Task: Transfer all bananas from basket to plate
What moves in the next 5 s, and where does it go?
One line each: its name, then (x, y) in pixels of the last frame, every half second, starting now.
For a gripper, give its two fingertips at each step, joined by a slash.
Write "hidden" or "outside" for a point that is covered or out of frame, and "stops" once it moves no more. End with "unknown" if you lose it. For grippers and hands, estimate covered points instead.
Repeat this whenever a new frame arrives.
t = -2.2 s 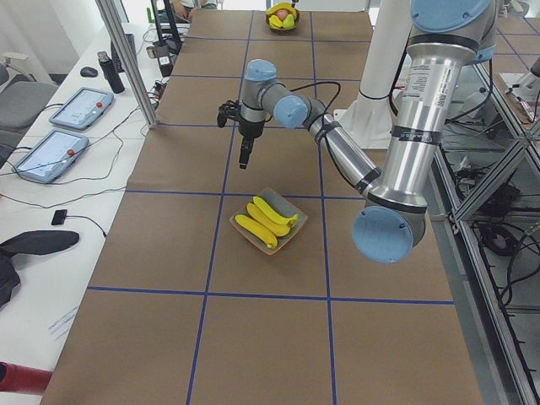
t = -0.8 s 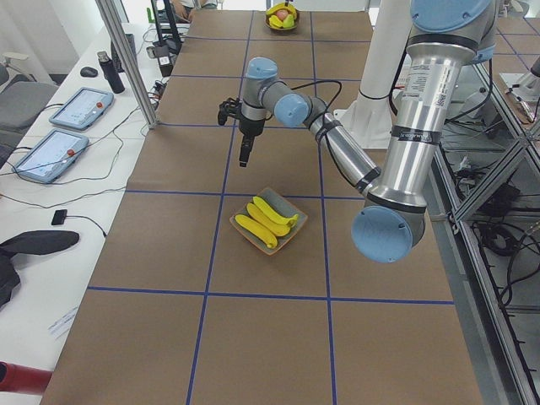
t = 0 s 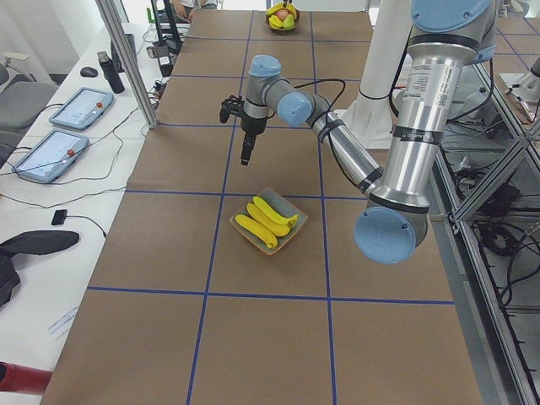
yellow banana: (281, 8) (280, 8) (280, 8) (280, 8) (280, 8) (276, 6) (272, 3) (256, 0) (245, 9) (234, 20) (231, 31)
robot's left gripper: (244, 165)/(249, 148) (244, 164)/(249, 147) (244, 165)/(249, 148) (245, 164)/(250, 147) (245, 163)/(250, 145) (246, 163)/(251, 146) (246, 162)/(251, 145) (246, 161)/(251, 143) (244, 151)/(247, 133) (243, 125)/(242, 105) (238, 111)/(234, 90)
robot's right gripper: (286, 9)/(291, 4) (285, 9)/(290, 6) (285, 10)/(290, 7) (286, 10)/(290, 7) (286, 11)/(290, 8) (284, 10)/(287, 8) (279, 4)/(281, 3) outside (257, 5)/(258, 5) (243, 21)/(245, 21) (241, 43)/(245, 44)

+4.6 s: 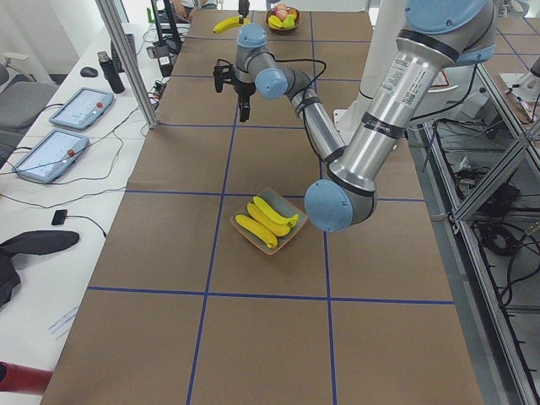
yellow banana: (230, 23) (231, 35) (232, 47) (233, 59) (239, 58) (246, 57) (251, 56) (253, 56) stops
robot's left gripper: (242, 120)/(240, 100) (237, 106)/(233, 85) (238, 96)/(232, 74) (238, 91)/(232, 69) (237, 83)/(231, 61) (238, 77)/(231, 54) (240, 72)/(232, 49) (241, 70)/(233, 51) (242, 68)/(234, 49) (243, 67)/(236, 49) (244, 67)/(238, 51)
robot's right gripper: (241, 28)/(243, 28) (243, 48)/(246, 49) (243, 57)/(247, 58) (242, 57)/(247, 61) (248, 56)/(254, 61) (253, 54)/(259, 60) (257, 52)/(264, 60) stops

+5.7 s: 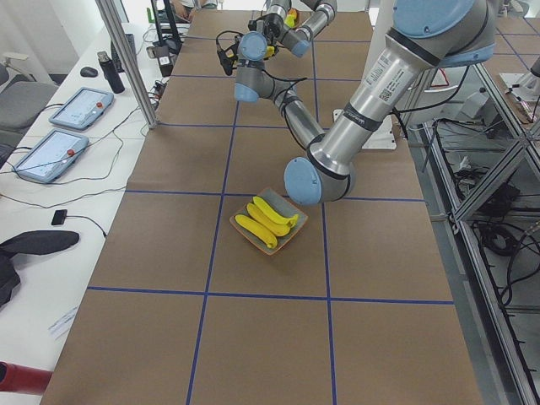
yellow banana: (256, 54) (257, 69) (258, 84) (260, 99) (261, 126) (253, 143) (263, 162) (277, 182) (283, 191) (284, 195) (284, 198)
robot's left gripper: (246, 64)/(242, 53) (246, 65)/(242, 54) (252, 79)/(249, 68) (254, 108)/(252, 97) (254, 136)/(254, 125) (246, 160)/(249, 150) (259, 182)/(262, 174) (270, 191)/(274, 184) (272, 195)/(277, 188) (274, 200)/(279, 193) (274, 203)/(279, 196)
robot's right gripper: (259, 51)/(264, 59) (257, 44)/(266, 61) (259, 39)/(269, 58) (259, 47)/(266, 63) (253, 54)/(258, 65) (251, 54)/(252, 59) (248, 50)/(249, 51) (246, 45)/(247, 43) (245, 41)/(247, 39) stops

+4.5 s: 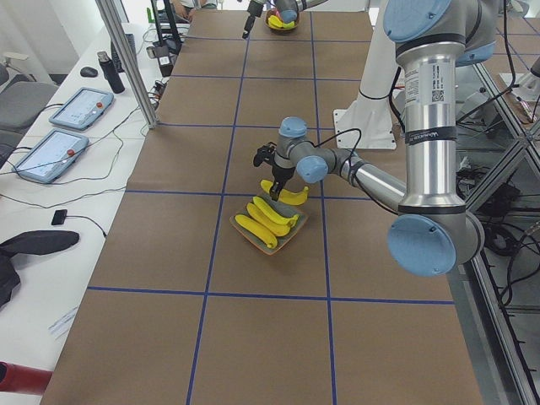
yellow banana: (284, 195) (284, 198) (283, 200) (283, 202) (281, 204) (277, 208) (277, 208) (277, 208) (277, 208) hidden hidden
robot's left gripper: (274, 200)/(279, 193) (274, 203)/(279, 196) (274, 205)/(279, 198) (273, 205)/(278, 199) (272, 206)/(278, 200) (269, 207)/(281, 194) (267, 196)/(279, 181) (250, 197)/(262, 179) (235, 226)/(248, 204) (232, 261)/(244, 236) (236, 267)/(247, 240)
robot's right gripper: (244, 40)/(246, 38) (244, 39)/(246, 38) (245, 38)/(247, 36) (245, 37)/(247, 36) (245, 37)/(247, 36) (245, 36)/(247, 35) (243, 34)/(246, 32) (241, 20)/(243, 16) (257, 14)/(257, 8) (268, 14)/(268, 9) (269, 14)/(269, 9)

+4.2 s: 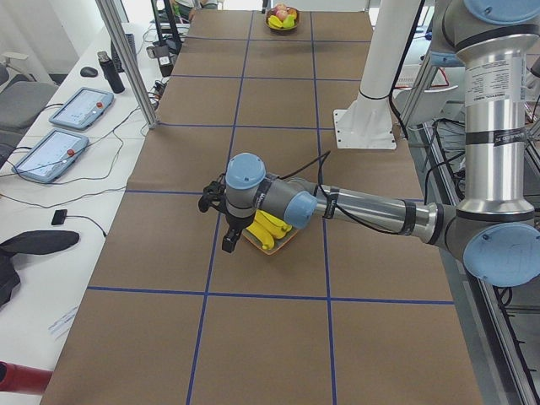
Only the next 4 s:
robot's left gripper: (231, 248)/(244, 224) (234, 265)/(246, 239) (240, 270)/(249, 243) (248, 277)/(256, 249) (250, 280)/(257, 252) (246, 269)/(255, 242) (247, 267)/(256, 240) (248, 271)/(256, 244) (248, 276)/(255, 249)

